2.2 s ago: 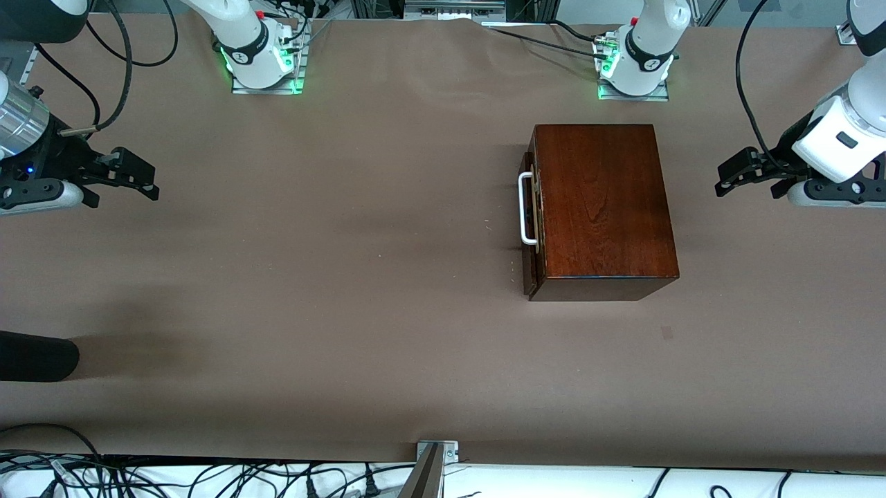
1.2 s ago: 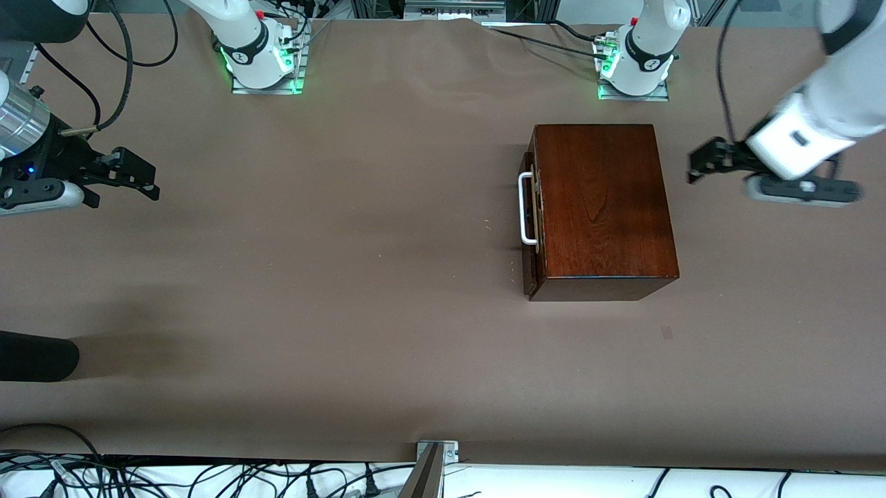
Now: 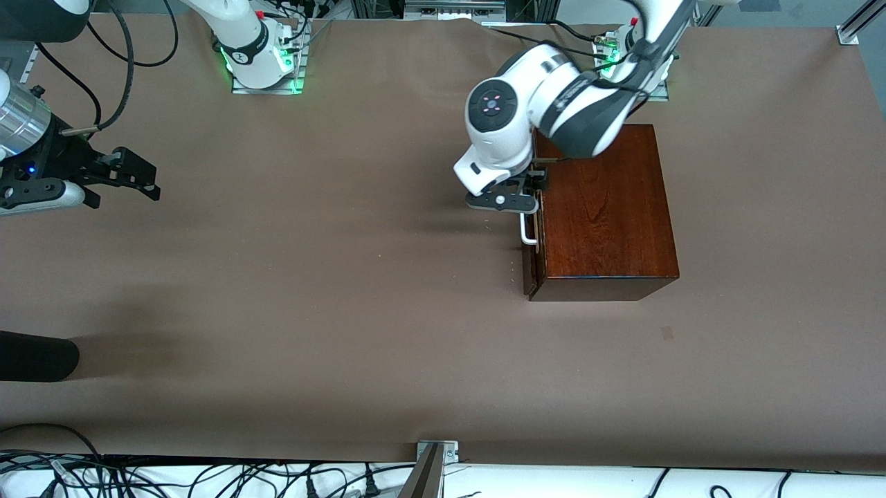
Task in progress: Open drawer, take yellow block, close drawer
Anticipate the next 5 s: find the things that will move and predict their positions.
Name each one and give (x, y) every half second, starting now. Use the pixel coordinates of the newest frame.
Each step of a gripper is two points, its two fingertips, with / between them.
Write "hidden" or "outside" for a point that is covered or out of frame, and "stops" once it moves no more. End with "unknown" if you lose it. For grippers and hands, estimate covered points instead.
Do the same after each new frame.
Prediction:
wooden drawer with white handle: (579, 209) (579, 209) (579, 209) (570, 209) (552, 209) (530, 209) (508, 209) stops
robot's left gripper: (491, 185)/(532, 188) (487, 193)/(525, 194) (485, 197)/(523, 198) (476, 202)/(514, 202) (438, 202)/(476, 201) (434, 203)/(471, 202) (406, 196)/(444, 196) (446, 185)/(487, 184) (543, 186)/(594, 189) (650, 204)/(704, 211) (729, 208)/(786, 213)
robot's right gripper: (101, 203)/(156, 196) (101, 203)/(156, 196) (101, 203)/(156, 196) (101, 203)/(156, 196) (101, 203)/(157, 196) (102, 203)/(157, 196) (101, 204)/(156, 197) (99, 206)/(154, 199) (119, 221)/(174, 213) (221, 224)/(271, 207) (410, 187)/(442, 155)

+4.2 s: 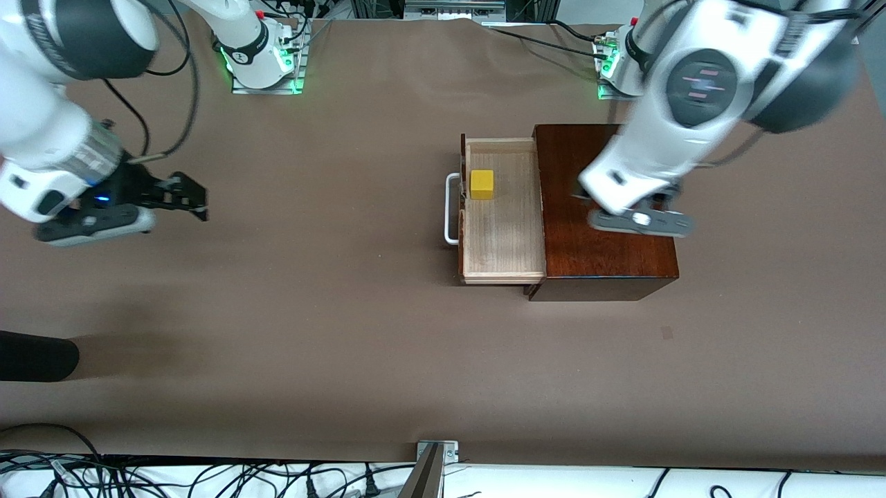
yellow block: (482, 184) (482, 184) (482, 184) (482, 184) (482, 184) (482, 184) (482, 184) (459, 199) (421, 223) (384, 248) (307, 271)
robot's left gripper: (588, 195)/(641, 199) (695, 208)/(751, 216) (739, 201)/(796, 205) (743, 199)/(800, 205) (743, 196)/(800, 202) (748, 197)/(805, 202) (750, 197)/(807, 202) (745, 197)/(802, 202) (727, 182)/(785, 191) (717, 181)/(774, 191) (684, 161)/(737, 181)
robot's right gripper: (147, 228)/(200, 217) (300, 210)/(344, 185) (463, 174)/(487, 141) (490, 179)/(502, 148) (482, 188)/(487, 155) (479, 194)/(484, 162) (482, 194)/(485, 168) (483, 196)/(485, 177) (488, 194)/(492, 173) (407, 238)/(421, 215) (282, 288)/(306, 267)

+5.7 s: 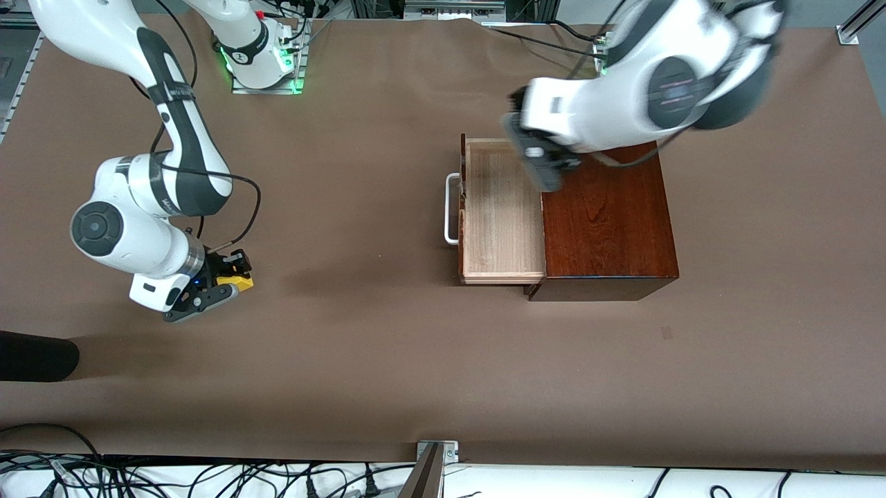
wooden drawer with white handle: (504, 209) (504, 209) (504, 209) (508, 210) (536, 211) (569, 209) (579, 209) stops
yellow block: (237, 281) (245, 259) stops
robot's left gripper: (517, 116)/(541, 159) (444, 151)/(448, 193) (439, 180)/(432, 217) (450, 185)/(445, 221) (475, 185)/(471, 223) (511, 187)/(510, 226) (521, 191)/(520, 230) (524, 186)/(527, 228) (601, 181)/(618, 227) (709, 208)/(747, 251) (731, 197)/(789, 220)
robot's right gripper: (222, 285)/(245, 275) (233, 262)/(254, 258) (241, 263)/(261, 261) (225, 268)/(259, 264) (174, 260)/(219, 255) (121, 219)/(174, 213) (110, 214)/(166, 208) stops

